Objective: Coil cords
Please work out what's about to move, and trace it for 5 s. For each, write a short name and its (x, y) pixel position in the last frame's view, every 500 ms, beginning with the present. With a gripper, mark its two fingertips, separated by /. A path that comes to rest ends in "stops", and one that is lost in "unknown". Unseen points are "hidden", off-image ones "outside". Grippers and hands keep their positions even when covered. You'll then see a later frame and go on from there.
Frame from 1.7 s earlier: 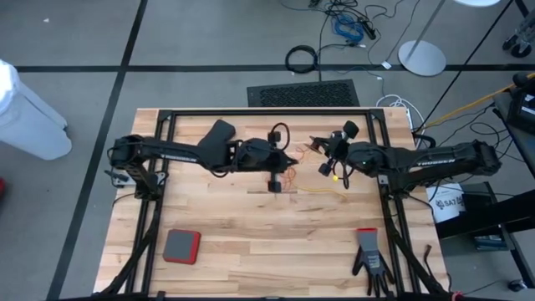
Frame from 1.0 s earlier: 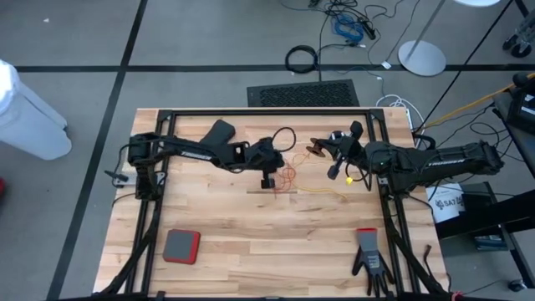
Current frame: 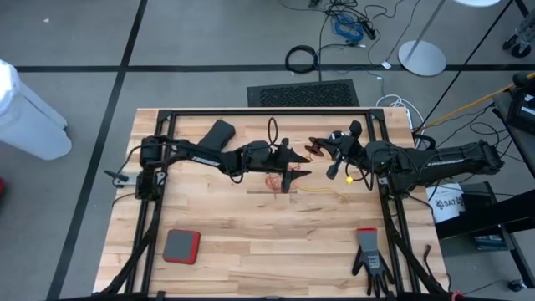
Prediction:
black spool of red wire: (316, 147) (314, 149) (312, 150) (308, 151) (308, 151) (313, 151) (313, 153) (309, 156) (307, 164) (300, 166) (300, 153)
robot's left gripper: (310, 162)/(311, 173) (308, 158)/(310, 168) (308, 153)/(311, 164) (310, 161)/(310, 162) (312, 167)/(312, 167) (311, 170)/(311, 170) (299, 164)/(299, 164) (299, 163)/(299, 163) (292, 152)/(292, 152) (302, 163)/(302, 163) (308, 176)/(308, 176)
robot's right gripper: (318, 139)/(318, 139) (316, 141)/(316, 141) (314, 142)/(314, 142) (311, 143)/(311, 143) (310, 141)/(310, 141) (309, 144)/(309, 144) (317, 149)/(317, 149) (312, 154)/(312, 154) (311, 161)/(311, 161) (298, 163)/(298, 163) (301, 149)/(301, 149)

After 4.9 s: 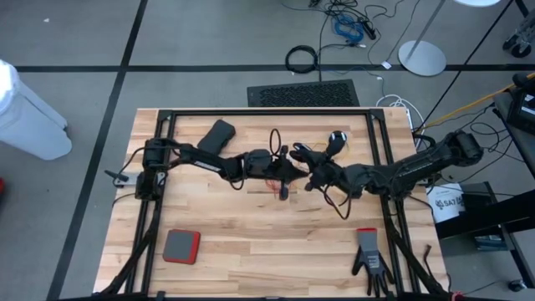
black spool of red wire: (299, 153) (305, 152) (311, 151) (316, 150) (316, 158) (315, 165) (318, 168) (325, 168) (319, 174) (310, 178) (306, 177)
robot's left gripper: (308, 175)/(308, 175) (311, 185)/(311, 185) (305, 185)/(305, 185) (291, 170)/(291, 170) (282, 161)/(282, 161) (290, 177)/(290, 178) (295, 185)/(292, 194) (293, 179)/(291, 188) (300, 166)/(299, 175) (303, 166)/(302, 176) (303, 168)/(303, 173)
robot's right gripper: (300, 150)/(300, 150) (305, 146)/(305, 146) (310, 145)/(310, 145) (316, 147)/(316, 147) (316, 156)/(316, 156) (315, 159)/(315, 159) (317, 163)/(317, 163) (326, 161)/(326, 161) (320, 170)/(320, 170) (309, 171)/(309, 171) (304, 170)/(304, 170)

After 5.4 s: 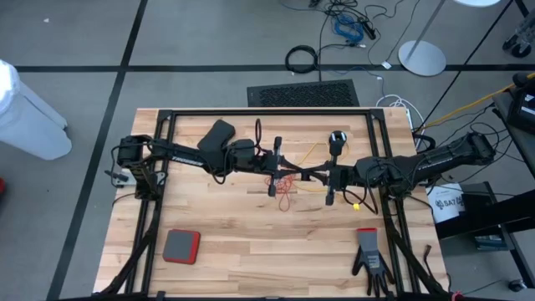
black spool of red wire: (305, 176) (305, 168) (302, 150) (302, 148) (303, 151) (304, 155) (304, 156) (303, 157) (302, 154) (302, 150) (300, 147)
robot's left gripper: (303, 170)/(303, 171) (302, 164)/(302, 164) (298, 146)/(298, 146) (298, 143)/(298, 143) (300, 147)/(300, 147) (300, 151)/(300, 151) (300, 153)/(300, 153) (300, 153)/(300, 153) (300, 153)/(300, 153) (300, 152)/(300, 152) (296, 142)/(296, 142)
robot's right gripper: (304, 170)/(304, 170) (310, 161)/(311, 157) (319, 162)/(321, 157) (304, 175)/(305, 170) (292, 176)/(293, 172) (280, 175)/(281, 172) (282, 180)/(283, 178) (288, 178)/(289, 173) (282, 177)/(283, 172) (284, 174)/(284, 174) (302, 180)/(302, 180)

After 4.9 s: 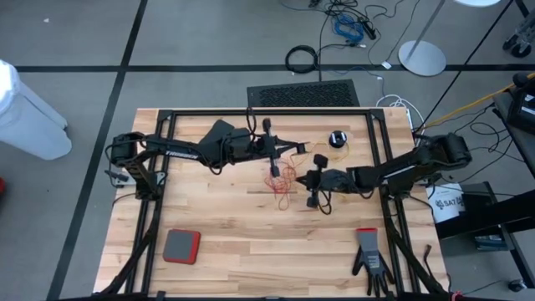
black spool of red wire: (301, 148) (299, 144) (299, 147) (299, 150) (296, 151) (294, 151) (293, 145) (294, 141) (296, 136) (297, 130) (295, 137)
robot's left gripper: (297, 144)/(297, 144) (295, 139)/(295, 139) (296, 142)/(296, 142) (295, 149)/(295, 149) (293, 152)/(293, 152) (292, 148)/(292, 148) (290, 139)/(290, 139) (291, 137)/(291, 137) (292, 130)/(292, 130) (293, 127)/(293, 127) (290, 132)/(290, 132)
robot's right gripper: (297, 179)/(297, 179) (323, 175)/(323, 175) (329, 164)/(329, 164) (330, 156)/(330, 156) (321, 153)/(321, 153) (314, 153)/(314, 153) (295, 157)/(295, 157) (280, 159)/(280, 159) (279, 155)/(279, 155) (282, 154)/(282, 154) (293, 151)/(293, 151)

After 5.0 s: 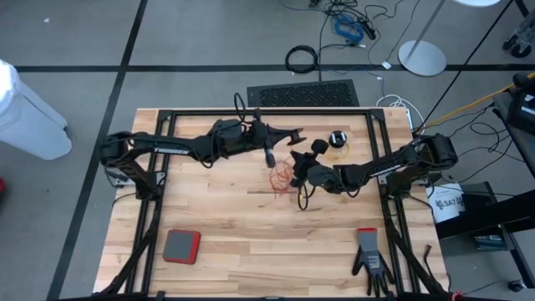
black spool of red wire: (295, 137) (286, 150) (289, 145) (296, 136) (298, 130) (298, 124) (301, 128) (293, 141) (283, 157) (278, 157) (281, 150)
robot's left gripper: (290, 132)/(290, 132) (282, 147)/(282, 147) (287, 139)/(287, 139) (293, 131)/(293, 131) (293, 125)/(293, 125) (293, 118)/(293, 118) (295, 123)/(295, 123) (289, 134)/(289, 134) (278, 153)/(278, 153) (274, 157)/(274, 157) (279, 142)/(279, 142)
robot's right gripper: (293, 151)/(293, 151) (307, 143)/(307, 143) (299, 148)/(299, 148) (290, 145)/(290, 145) (290, 140)/(290, 140) (290, 141)/(291, 140) (290, 142)/(291, 141) (288, 151)/(289, 149) (287, 158)/(288, 157) stops

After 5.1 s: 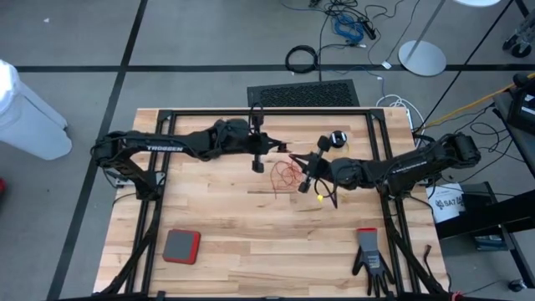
black spool of red wire: (283, 148) (289, 134) (291, 122) (293, 124) (296, 126) (285, 115) (284, 122) (284, 124) stops
robot's left gripper: (281, 142)/(281, 142) (285, 127)/(285, 127) (286, 117)/(286, 117) (290, 116)/(290, 116) (289, 119)/(289, 119) (278, 108)/(278, 108) (278, 116)/(278, 116) (278, 118)/(278, 118) stops
robot's right gripper: (290, 155)/(290, 155) (281, 152)/(281, 152) (279, 145)/(279, 145) (279, 142)/(279, 142) (287, 149)/(287, 148) (296, 161)/(297, 160) (289, 168)/(290, 166) (279, 176)/(280, 167) (286, 178)/(288, 170) (277, 164)/(280, 156) (275, 156)/(277, 149)

